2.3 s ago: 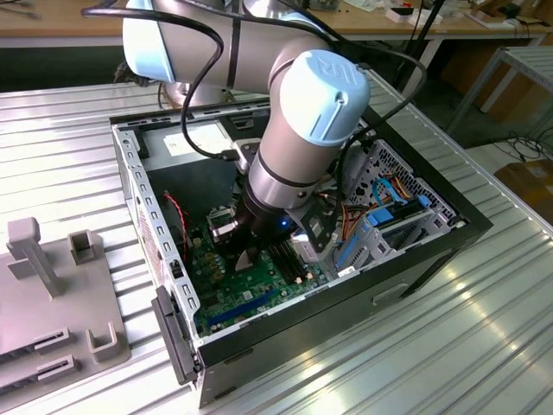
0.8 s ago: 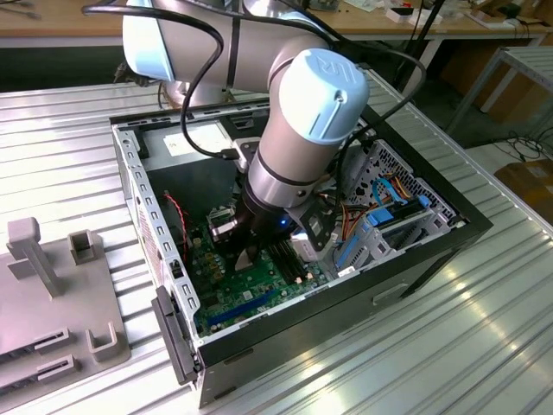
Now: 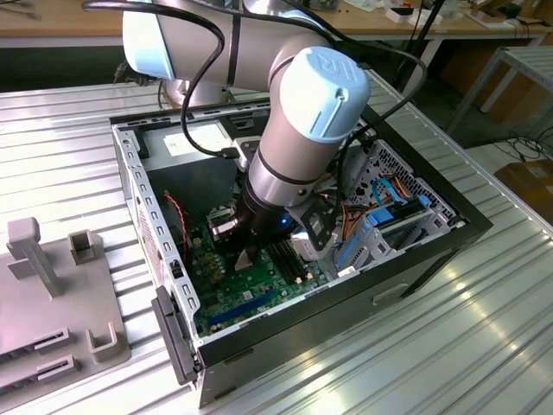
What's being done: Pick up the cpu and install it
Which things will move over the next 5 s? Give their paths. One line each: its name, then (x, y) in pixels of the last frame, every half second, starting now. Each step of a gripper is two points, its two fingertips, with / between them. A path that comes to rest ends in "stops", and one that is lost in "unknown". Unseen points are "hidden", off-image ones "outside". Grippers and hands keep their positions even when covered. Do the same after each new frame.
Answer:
gripper: (251, 254)/(233, 259) (251, 255)/(233, 259) (251, 254)/(233, 259) (252, 252)/(233, 257) (254, 251)/(231, 257) (248, 253)/(236, 256) (243, 254)/(242, 254) stops

